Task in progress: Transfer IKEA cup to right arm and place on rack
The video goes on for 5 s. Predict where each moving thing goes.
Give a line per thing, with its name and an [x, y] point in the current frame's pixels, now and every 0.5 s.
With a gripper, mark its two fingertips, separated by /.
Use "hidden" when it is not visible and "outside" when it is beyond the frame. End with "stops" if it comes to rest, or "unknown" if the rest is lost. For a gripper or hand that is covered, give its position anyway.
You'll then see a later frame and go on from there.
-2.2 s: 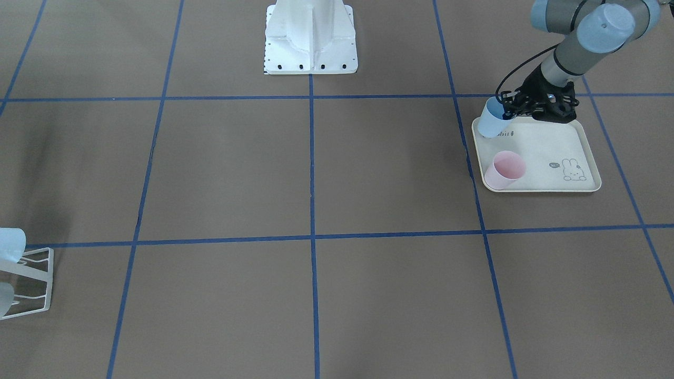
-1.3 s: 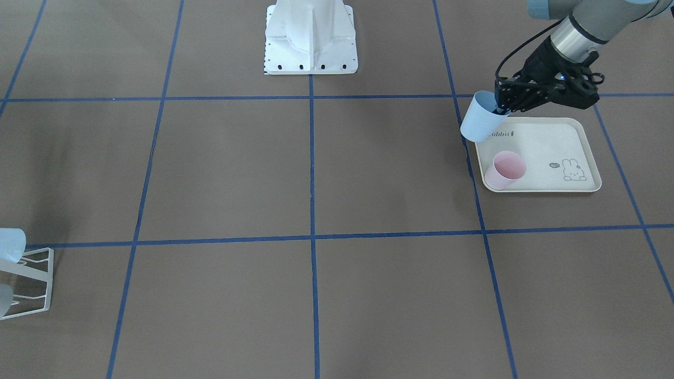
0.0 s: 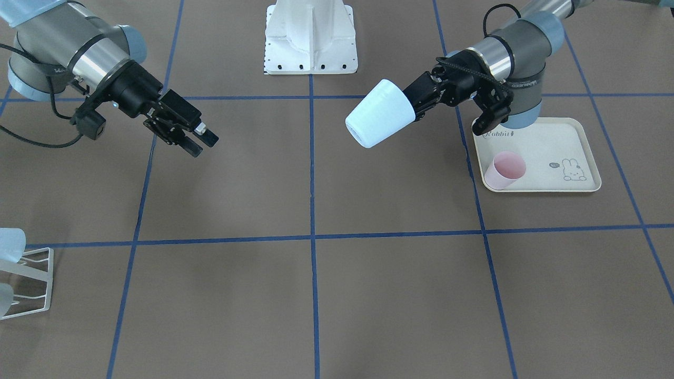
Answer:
light blue cup: [380, 114] [372, 95] [363, 77] [353, 69] [343, 61] [337, 56] [335, 55] [334, 54] [296, 76] [227, 119] hidden
robot's left gripper: [375, 124]/[375, 123] [362, 99]/[363, 99] [354, 84]/[354, 84] [336, 67]/[337, 67] [329, 61]/[329, 61] [328, 61]/[328, 61] [327, 62]/[328, 61] [325, 67]/[335, 58] [331, 71]/[347, 56] stops
robot's right gripper: [216, 144]/[201, 154] [284, 76]/[272, 98] [326, 43]/[314, 72] [327, 43]/[315, 72] [326, 44]/[315, 72] [326, 44]/[315, 72] [328, 51]/[320, 70] [328, 51]/[321, 69] [295, 52]/[292, 71] [218, 106]/[216, 122] [100, 190]/[87, 199]

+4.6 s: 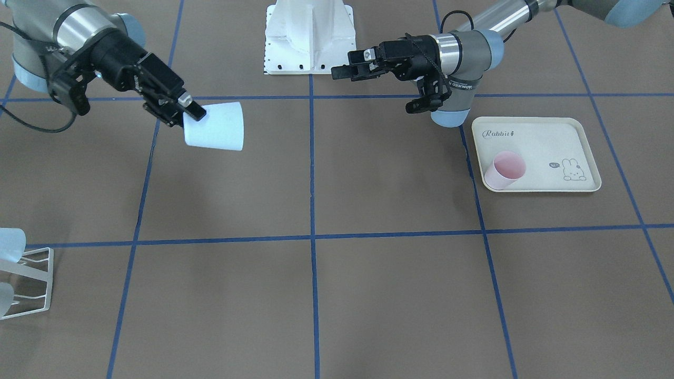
robot's right gripper: [201, 120]/[198, 135] [68, 204]/[52, 211] outside outside outside outside outside outside outside outside outside

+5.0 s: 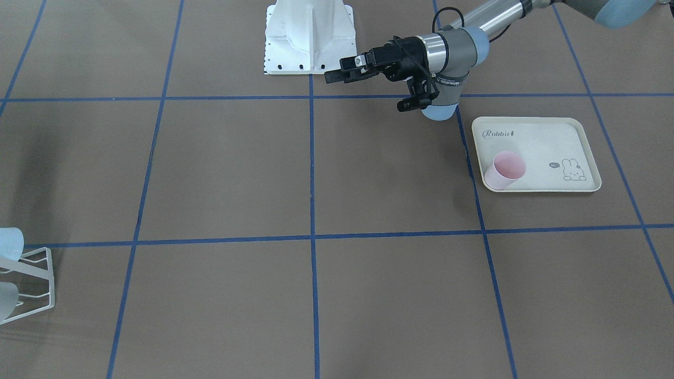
robot's left gripper: [325, 78]/[340, 66] [324, 78]/[339, 66] [324, 77]/[338, 65] [324, 77]/[338, 65] [352, 86]/[366, 65] [434, 135]/[436, 106] [518, 189]/[499, 169] [566, 215]/[531, 208] [561, 193]/[524, 187] [547, 166]/[513, 159] [541, 166]/[508, 160]

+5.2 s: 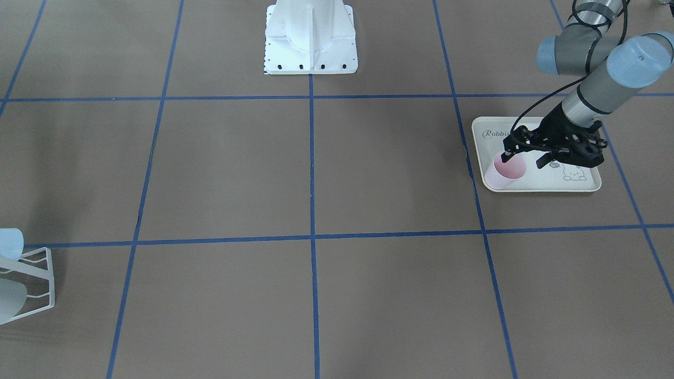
pink cup: [506, 169] [508, 165] [511, 161] [464, 138] [396, 107] [328, 76] [302, 53] [284, 32] [274, 24] [266, 19] [262, 18]
robot's left gripper: [537, 166]/[504, 160] [526, 168]/[502, 164] [517, 165]/[516, 165] [547, 141]/[546, 141] [457, 121]/[457, 121] [333, 83]/[333, 83] [316, 64]/[317, 63] [284, 40]/[284, 39] [275, 27]/[275, 26] [267, 23]/[267, 22] [260, 24]/[260, 23]
robot's right gripper: outside outside outside outside [41, 165]/[8, 177] [106, 155]/[90, 163] [173, 100]/[169, 113] [209, 41]/[211, 65] [222, 20]/[227, 47] [229, 19]/[232, 45] [235, 12]/[238, 39]

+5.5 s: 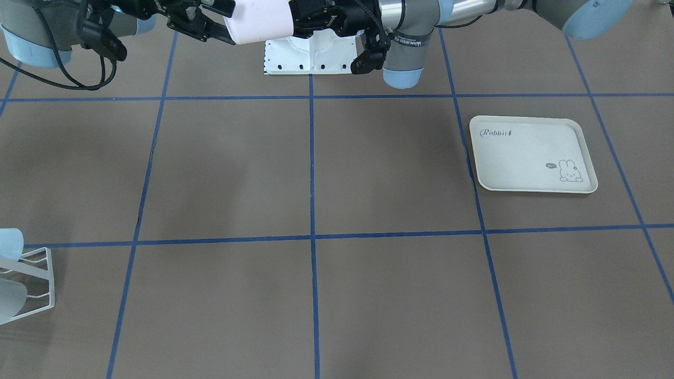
pink cup: [259, 19] [257, 20] [256, 19] [254, 18] [247, 20] [236, 23] [225, 26] [162, 87] [77, 174] hidden hidden
robot's left gripper: [259, 23]/[259, 22] [257, 24]/[257, 23] [254, 23]/[254, 22] [252, 24]/[253, 23] [252, 27]/[252, 25] [253, 31]/[255, 16] [255, 34]/[258, 19] [264, 44]/[267, 28] [307, 93]/[304, 73] [400, 138]/[386, 121] [484, 145]/[456, 136]
robot's right gripper: [236, 11]/[238, 38] [235, 11]/[238, 38] [234, 11]/[237, 37] [237, 14]/[240, 36] [237, 14]/[240, 33] [237, 16]/[239, 34] [217, 17]/[222, 36] [136, 83]/[145, 100] [57, 166]/[49, 179] outside outside

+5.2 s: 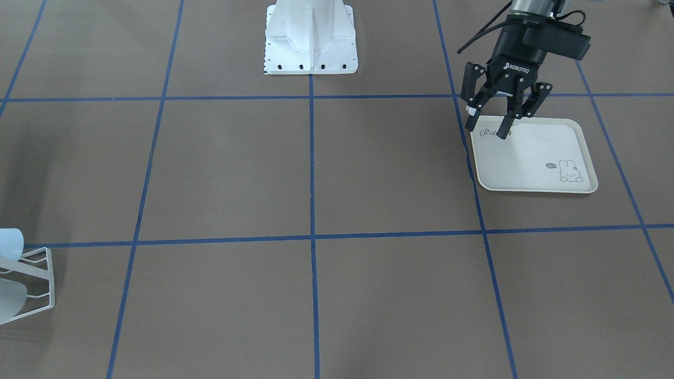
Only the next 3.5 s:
robot's left gripper: [499, 139]/[470, 132] [507, 137]/[476, 130] [505, 135]/[472, 128] [504, 135]/[471, 127] [502, 134]/[468, 127] [500, 134]/[466, 126] [498, 133]/[465, 124] [554, 135]/[518, 124]

